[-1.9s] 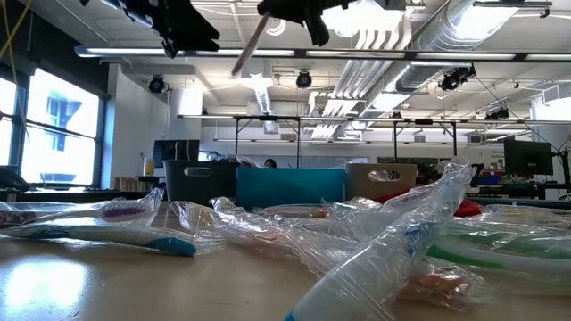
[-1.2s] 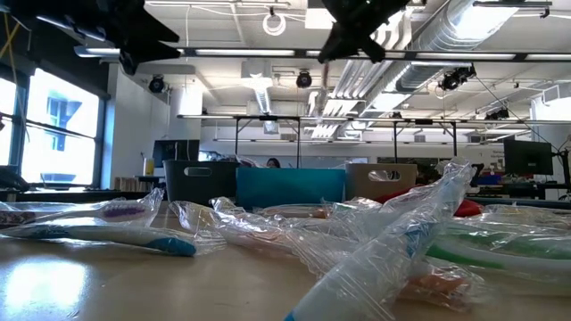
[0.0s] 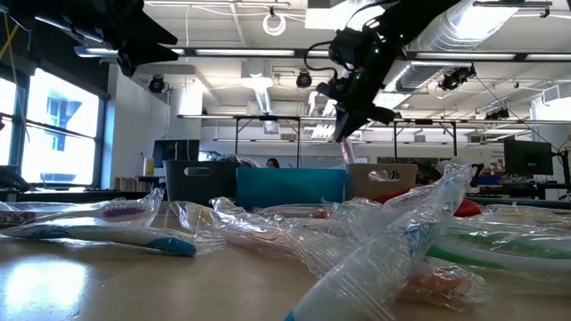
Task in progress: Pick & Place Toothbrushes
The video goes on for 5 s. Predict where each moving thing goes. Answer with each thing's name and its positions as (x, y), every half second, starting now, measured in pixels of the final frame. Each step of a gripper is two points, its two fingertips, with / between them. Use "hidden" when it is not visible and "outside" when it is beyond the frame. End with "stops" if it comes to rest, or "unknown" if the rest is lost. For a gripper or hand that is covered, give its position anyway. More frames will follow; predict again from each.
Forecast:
robot's right gripper: (337, 141)/(338, 141) (345, 147)/(353, 148) (339, 132)/(351, 136) (306, 85)/(312, 94) (273, 15)/(273, 23) (275, 36)/(276, 38) (327, 78)/(327, 79) (348, 94)/(348, 94) (352, 101)/(353, 101) (355, 118)/(366, 124) (354, 151)/(372, 157)

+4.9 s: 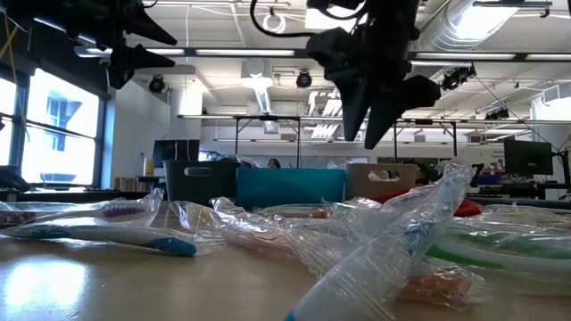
wrapped toothbrush with yellow bristles: (451, 213) (451, 213) (451, 213) (461, 212) (460, 182) (414, 134) (387, 87) (361, 68) (350, 63) (338, 56) (341, 67)
robot's left gripper: (175, 63)/(178, 44) (172, 70)/(175, 51) (171, 73)/(174, 54) (171, 73)/(174, 54) (171, 73)/(174, 55) (171, 74)/(174, 55) (171, 74)/(174, 55) (171, 73)/(174, 55) (171, 73)/(174, 55) (177, 63)/(180, 44) (180, 56)/(182, 37)
robot's right gripper: (352, 139)/(370, 146) (358, 190)/(376, 193) (353, 207)/(371, 210) (358, 211)/(366, 212) (361, 185)/(364, 186) (334, 124)/(336, 125) (332, 78)/(334, 80) (340, 46)/(341, 47) (329, 37)/(330, 39) (327, 35)/(328, 37) (325, 36)/(326, 37)

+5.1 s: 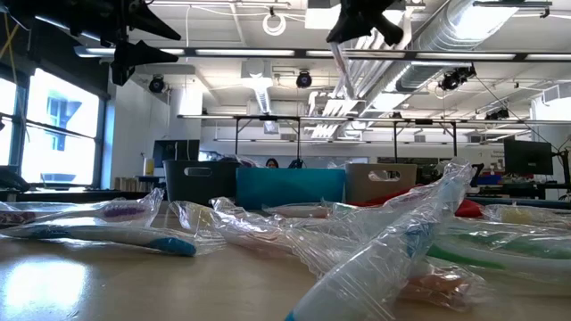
wrapped toothbrush with yellow bristles: (344, 71) (354, 106) (358, 140) (361, 143) (362, 147) (373, 153) (368, 172) (368, 174) (368, 177) hidden hidden
robot's right gripper: (330, 42)/(331, 43) (339, 78)/(341, 79) (339, 114)/(340, 114) (342, 116)/(343, 117) (342, 123)/(343, 124) (349, 134)/(350, 134) (347, 159)/(348, 159) (344, 161)/(348, 162) (338, 155)/(348, 157) (333, 113)/(342, 118) (305, 40)/(309, 53)

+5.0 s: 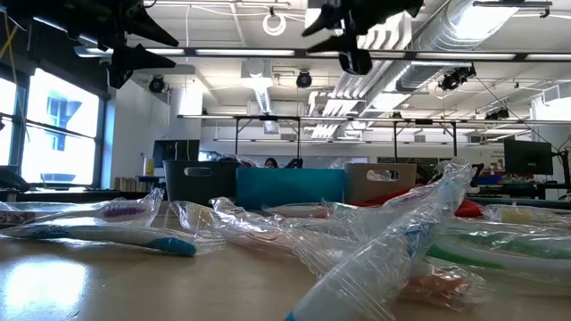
robot's left gripper: (176, 64)/(179, 46) (176, 64)/(179, 46) (173, 70)/(177, 52) (173, 70)/(176, 50) (206, 66)/(209, 46) (203, 47)/(205, 22) (195, 35)/(196, 8) (181, 23)/outside (180, 25)/outside (178, 30)/outside (177, 32)/(174, 1)
robot's right gripper: (305, 40)/(309, 53) (303, 32)/(305, 44) (300, 33)/(303, 45) (297, 35)/(300, 46) (296, 31)/(300, 43) (301, 37)/(304, 48) (299, 43)/(302, 54) (294, 35)/(298, 48) (314, 49)/(320, 61) (318, 56)/(326, 65) (323, 112)/(332, 118)

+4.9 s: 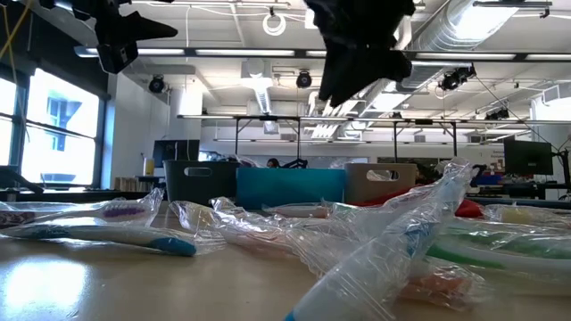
orange and white wrapped toothbrush: (324, 212) (324, 212) (326, 212) (326, 212) (329, 212) (327, 207) (318, 142) (307, 83) (332, 108) (353, 122) (361, 144)
robot's left gripper: (178, 30)/outside (177, 34)/(174, 3) (177, 34)/(174, 3) (177, 34)/(174, 3) (177, 34)/(174, 3) (177, 34)/(174, 3) (177, 34)/(174, 3) (175, 39)/(172, 10) (177, 49)/(178, 23) (180, 52)/(183, 28) (181, 52)/(183, 28)
robot's right gripper: (323, 100)/(332, 106) (334, 173)/(343, 176) (343, 214)/(352, 214) (342, 213)/(351, 214) (344, 213)/(346, 213) (344, 212)/(344, 212) (315, 145)/(315, 145) (305, 76)/(305, 76) (325, 105)/(325, 105) (350, 120)/(350, 120) (355, 151)/(355, 151)

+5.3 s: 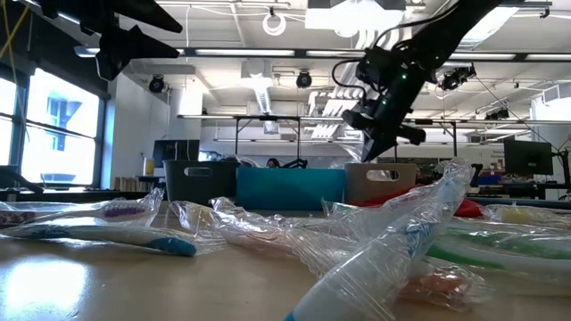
robot's right gripper: (365, 162)/(365, 162) (364, 167)/(365, 167) (356, 150)/(365, 154) (367, 99)/(371, 105) (414, 92)/(415, 96) (438, 79)/(439, 82) (511, 77)/(512, 80) outside outside outside (555, 158)/(530, 161)

